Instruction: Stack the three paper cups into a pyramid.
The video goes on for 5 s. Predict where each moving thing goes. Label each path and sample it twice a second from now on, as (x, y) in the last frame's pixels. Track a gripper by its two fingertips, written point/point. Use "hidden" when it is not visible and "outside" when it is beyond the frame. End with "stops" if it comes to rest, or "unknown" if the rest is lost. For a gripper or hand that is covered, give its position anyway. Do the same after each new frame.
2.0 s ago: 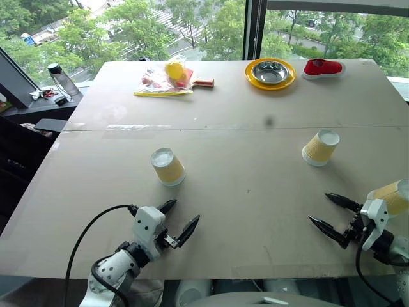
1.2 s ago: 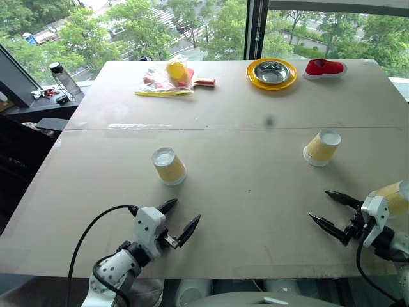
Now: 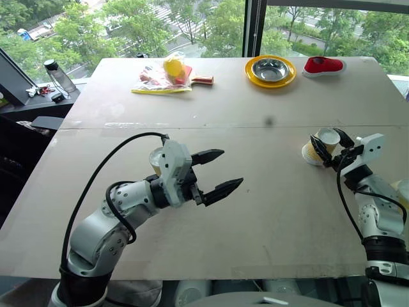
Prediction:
yellow paper cup: (321, 148) (306, 148) (239, 135) (238, 143) (238, 143) (238, 143) (238, 143) (238, 143) (237, 143) (235, 143) (233, 143)
yellow paper cup: (391, 199) (391, 199) (391, 199) (391, 199) (391, 199) (391, 199) (390, 198) (369, 183) (297, 141) (264, 144) (259, 146)
left gripper: (224, 151)/(243, 178) (214, 149)/(235, 174) (186, 155)/(210, 172) (195, 152)/(219, 171) (242, 146)/(259, 178) (252, 145)/(265, 180) (254, 144)/(267, 179) (247, 144)/(262, 177) (219, 151)/(240, 173) (202, 152)/(227, 169) (206, 156)/(231, 175)
right gripper: (333, 128)/(311, 135) (315, 129)/(297, 138) (242, 116)/(227, 130) (261, 113)/(240, 130) (390, 113)/(346, 125) (408, 160)/(383, 169) (408, 168)/(392, 174) (391, 159)/(372, 165) (310, 121)/(291, 128) (272, 124)/(256, 133) (265, 125)/(248, 136)

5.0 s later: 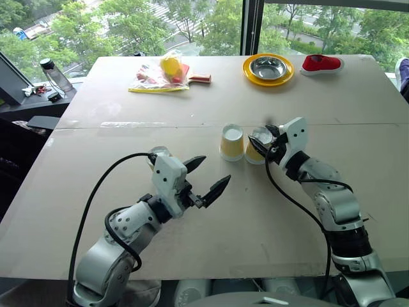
yellow paper cup: (166, 166) (166, 166) (167, 166) (167, 166) (172, 156) (191, 131) (254, 115) (256, 117) stops
left gripper: (206, 156)/(231, 175) (194, 161)/(220, 180) (134, 164)/(169, 166) (148, 153)/(179, 162) (155, 141)/(181, 145) (176, 115)/(198, 122) (254, 90)/(267, 109) (258, 93)/(269, 112) (257, 95)/(268, 113) (234, 115)/(248, 133) (211, 135)/(228, 152)
right gripper: (265, 125)/(248, 136) (288, 123)/(263, 139) (302, 177)/(291, 210) (300, 173)/(288, 209) (301, 169)/(287, 204) (308, 164)/(292, 196) (336, 148)/(314, 171) (339, 152)/(316, 173) (337, 152)/(315, 175) (336, 161)/(315, 184) (334, 170)/(315, 192)

